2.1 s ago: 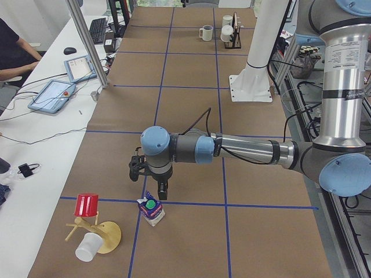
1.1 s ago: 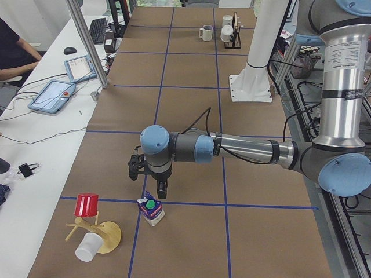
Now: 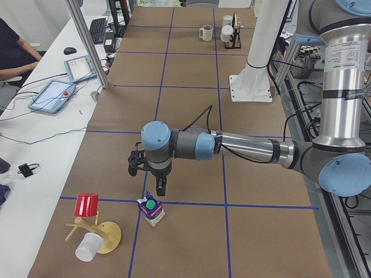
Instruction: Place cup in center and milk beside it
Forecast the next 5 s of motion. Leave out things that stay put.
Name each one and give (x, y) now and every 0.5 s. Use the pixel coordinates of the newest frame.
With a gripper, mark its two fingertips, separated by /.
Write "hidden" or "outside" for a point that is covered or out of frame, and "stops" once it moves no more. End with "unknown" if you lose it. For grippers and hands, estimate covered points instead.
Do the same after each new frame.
white mug: (206, 33) (206, 33) (206, 33) (206, 33) (206, 33) (206, 33) (206, 33) (197, 32) (181, 36) (164, 48) (160, 65)
left gripper: (161, 196)/(161, 193) (163, 197)/(163, 194) (163, 194)/(163, 191) (161, 188)/(161, 185) stops
right gripper: outside outside outside (202, 22)/(202, 20) (204, 24)/(204, 22) (205, 28)/(205, 25) (205, 28)/(205, 26) (197, 26)/(197, 24) (181, 31)/(181, 29) (164, 42)/(164, 40) (160, 60)/(160, 57)

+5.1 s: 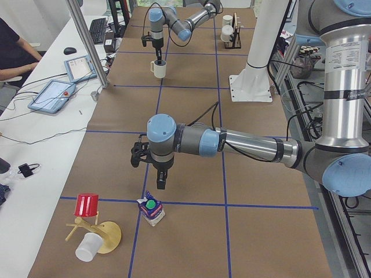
white mug: (159, 69) (159, 72) (160, 76) stops
left gripper: (161, 189)/(161, 186) (160, 188)/(161, 185) (159, 187)/(160, 184) (157, 188)/(158, 185) (148, 195)/(150, 192) (140, 201)/(142, 199) (134, 209)/(133, 205) (129, 215)/(126, 211) (132, 215)/(128, 210) (134, 214)/(131, 210) (137, 215)/(133, 210)
right gripper: (159, 63)/(159, 61) (158, 64)/(158, 61) (156, 64)/(156, 62) (154, 62)/(154, 59) (154, 48)/(154, 46) (154, 38)/(154, 36) (154, 37)/(154, 35) stops

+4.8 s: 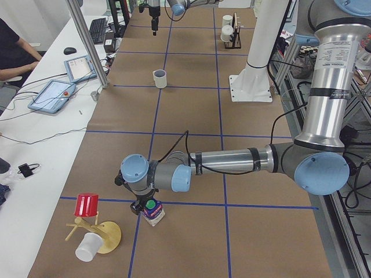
blue and white milk carton with green cap: (151, 210) (151, 210) (151, 210) (148, 199) (140, 177) (133, 156) (137, 128) (145, 97) (151, 87) (156, 82) (158, 82)
left gripper: (136, 214)/(132, 210) (138, 215)/(134, 210) (140, 216)/(136, 211) (138, 203)/(133, 197) (130, 177)/(126, 172) (122, 151)/(119, 146) (129, 122)/(127, 117) (140, 92)/(140, 88) (148, 82)/(148, 78) (154, 76)/(155, 73) (156, 77)/(157, 73)

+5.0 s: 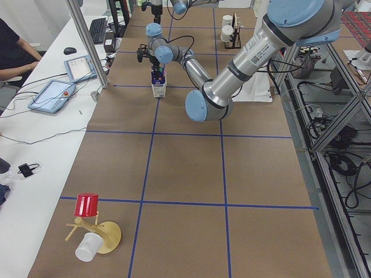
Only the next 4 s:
left gripper: (157, 76)/(157, 72) (155, 88)/(155, 84) (153, 100)/(153, 97) (153, 130)/(154, 127) (155, 165)/(155, 162) (156, 200)/(156, 197) (156, 208)/(156, 206) stops

